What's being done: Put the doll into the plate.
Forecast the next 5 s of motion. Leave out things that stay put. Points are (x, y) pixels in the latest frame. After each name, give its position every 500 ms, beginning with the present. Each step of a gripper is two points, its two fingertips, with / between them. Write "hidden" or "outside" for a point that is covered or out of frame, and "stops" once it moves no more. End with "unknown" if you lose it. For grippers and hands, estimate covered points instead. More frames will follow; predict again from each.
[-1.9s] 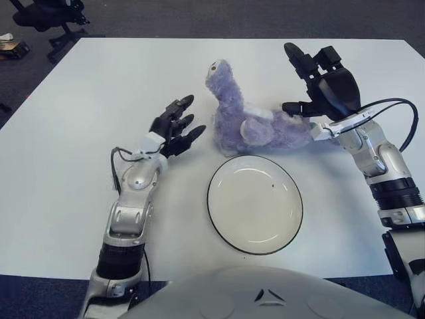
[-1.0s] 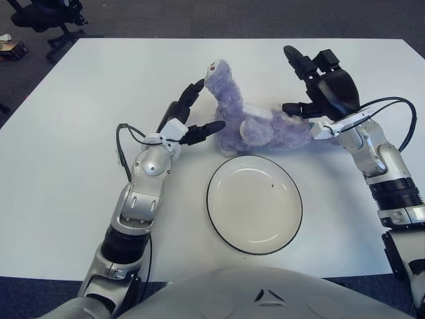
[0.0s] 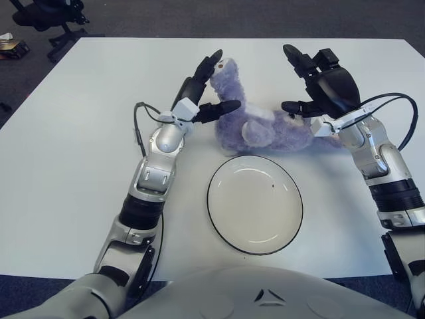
purple plush rabbit doll: (262, 123) (263, 123) (265, 124) (268, 125) (276, 131) (283, 135) (288, 140) (292, 143) stops
white plate with black rim: (255, 205) (255, 205) (255, 205) (255, 205) (255, 205) (256, 208) (258, 215) (260, 221) stops
left gripper: (240, 103)/(221, 50) (241, 106)/(225, 52) (241, 107)/(231, 54) (241, 109)/(236, 59) (240, 115)/(240, 72) (239, 118)/(242, 81) (241, 119)/(245, 87) (244, 119)/(247, 91) (245, 115)/(242, 94) (247, 113)/(239, 95) (250, 116)/(240, 95)
right gripper: (282, 105)/(284, 45) (282, 108)/(284, 50) (282, 108)/(285, 49) (282, 109)/(285, 49) (283, 110)/(285, 51) (283, 111)/(286, 52) (284, 110)/(286, 51) (284, 109)/(289, 49) (286, 106)/(294, 45) (288, 104)/(297, 44) (291, 104)/(300, 47)

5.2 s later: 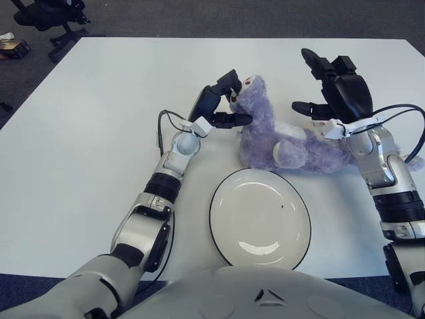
left gripper: (252, 120)/(240, 95) (246, 120)/(237, 96) (230, 122)/(228, 104) (218, 116)/(216, 98) (216, 116)/(213, 98) (216, 115)/(212, 97) (220, 112)/(213, 93) (221, 114)/(213, 95) (219, 110)/(210, 92) (217, 109)/(208, 92) (215, 107)/(206, 93)
right gripper: (292, 105)/(302, 49) (292, 108)/(301, 55) (292, 110)/(300, 56) (293, 114)/(292, 66) (312, 120)/(291, 80) (314, 100)/(303, 57) (289, 111)/(288, 68) (293, 106)/(290, 62) (311, 105)/(295, 67) (330, 97)/(301, 67) (348, 92)/(307, 68)

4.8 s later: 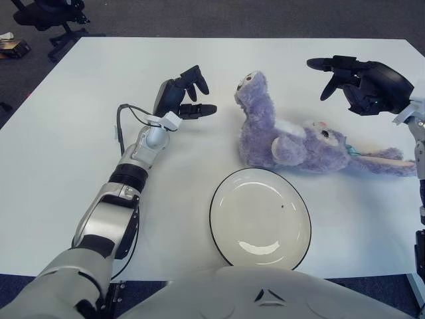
purple plush rabbit doll: (293, 140) (293, 140) (293, 140) (293, 140) (293, 140) (293, 140) (293, 140) (292, 134) (291, 130) stops
right gripper: (344, 88)/(307, 62) (354, 99)/(307, 76) (345, 123)/(304, 92) (338, 136)/(303, 100) (333, 147)/(303, 106) (328, 157)/(303, 112) (324, 161)/(302, 114) (313, 164)/(298, 114) (305, 165)/(295, 113) (303, 164)/(293, 111) (298, 160)/(294, 110)

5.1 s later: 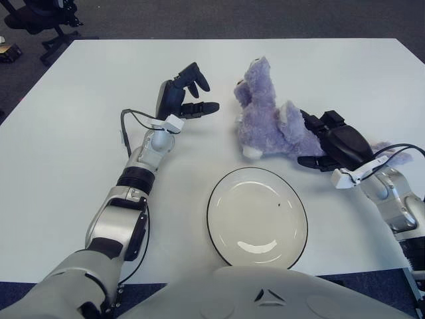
purple plush rabbit doll: (289, 128) (291, 124) (293, 121) (292, 123) (292, 121) (290, 115) (287, 110) (283, 106) (281, 98) (282, 92) (283, 89)
left gripper: (219, 106)/(209, 91) (219, 107)/(209, 91) (218, 107)/(207, 91) (211, 107)/(200, 92) (196, 110)/(185, 97) (184, 108)/(173, 98) (176, 107)/(165, 99) stops
right gripper: (297, 159)/(294, 110) (296, 155)/(295, 114) (295, 152)/(296, 117) (296, 152)/(299, 121) (297, 150)/(300, 119) (294, 143)/(300, 113) (291, 138)/(299, 108) (290, 136)/(297, 105) (288, 131)/(297, 98) (293, 127)/(306, 87) (300, 126)/(312, 81)

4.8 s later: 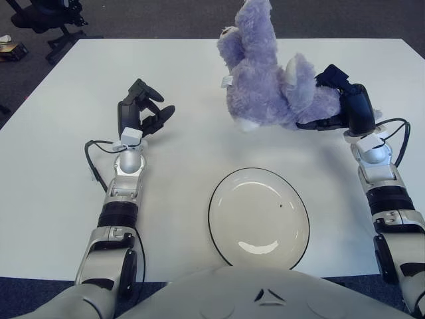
purple plush rabbit doll: (282, 88) (285, 90) (288, 92) (301, 116) (319, 153) (315, 167) (285, 154) (275, 164) (278, 187) stops
right gripper: (296, 124)/(311, 81) (305, 129)/(312, 81) (314, 133)/(312, 80) (328, 143)/(320, 86) (345, 155)/(332, 97) (349, 165)/(328, 108) (335, 176)/(310, 116) (336, 183)/(307, 120) (351, 174)/(301, 120) (349, 172)/(302, 114) (349, 169)/(302, 117)

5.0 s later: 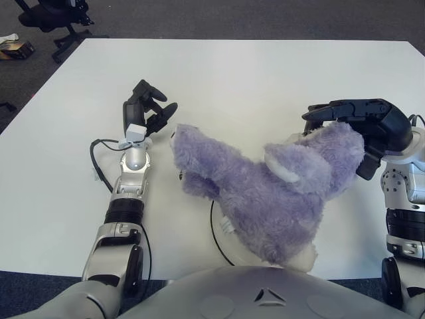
purple plush rabbit doll: (275, 187) (282, 201) (286, 200) (291, 199) stops
right gripper: (349, 169)/(302, 117) (359, 152)/(307, 112) (371, 152)/(313, 114) (382, 153)/(320, 115) (394, 154)/(326, 117) (396, 152)/(325, 117) (386, 139)/(321, 107) (374, 142)/(316, 110) (362, 129)/(304, 99) (360, 124)/(300, 90) (366, 130)/(303, 90)

